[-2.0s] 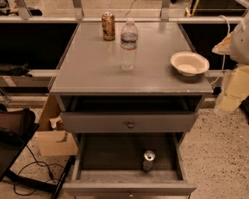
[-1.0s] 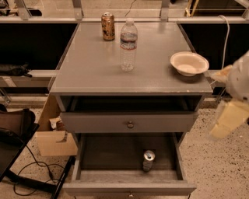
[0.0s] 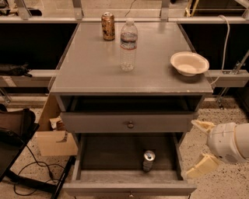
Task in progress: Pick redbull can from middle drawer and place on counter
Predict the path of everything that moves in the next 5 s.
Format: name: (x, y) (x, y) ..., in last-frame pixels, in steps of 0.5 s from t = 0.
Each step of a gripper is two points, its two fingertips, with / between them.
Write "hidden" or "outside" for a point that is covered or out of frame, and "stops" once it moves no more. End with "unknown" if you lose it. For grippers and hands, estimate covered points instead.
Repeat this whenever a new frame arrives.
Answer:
robot gripper with yellow fingers: (184, 176)/(192, 122) (173, 178)/(180, 128) (162, 180)/(167, 135) (155, 180)/(160, 138) (153, 180)/(158, 140) (148, 179)/(154, 141) (143, 175)/(148, 138) (141, 167)/(144, 143) (139, 159)/(141, 147) (139, 158)/(140, 148) (136, 159)/(137, 148)

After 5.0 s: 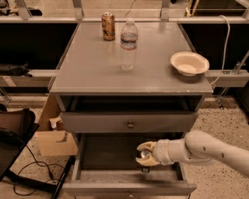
silver redbull can: (146, 161) (134, 140) (122, 119) (108, 91) (92, 51) (81, 26) (79, 27) (78, 37) (75, 47) (77, 61) (77, 66)
robot gripper with yellow fingers: (136, 159)/(137, 148) (119, 139)/(121, 125) (102, 118)/(104, 102) (82, 89)/(86, 70) (64, 44)/(70, 27) (52, 14)/(61, 1) (49, 16)/(59, 2) (52, 25)/(61, 12) (52, 35)/(60, 24) (56, 49)/(64, 38) (58, 54)/(66, 43)

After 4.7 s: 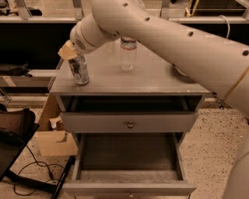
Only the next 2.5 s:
robot gripper with yellow fingers: (58, 54)/(66, 43) (58, 54)/(66, 43) (57, 55)/(66, 43) (54, 57)/(67, 41) (49, 53)/(70, 31) (44, 49)/(72, 20)

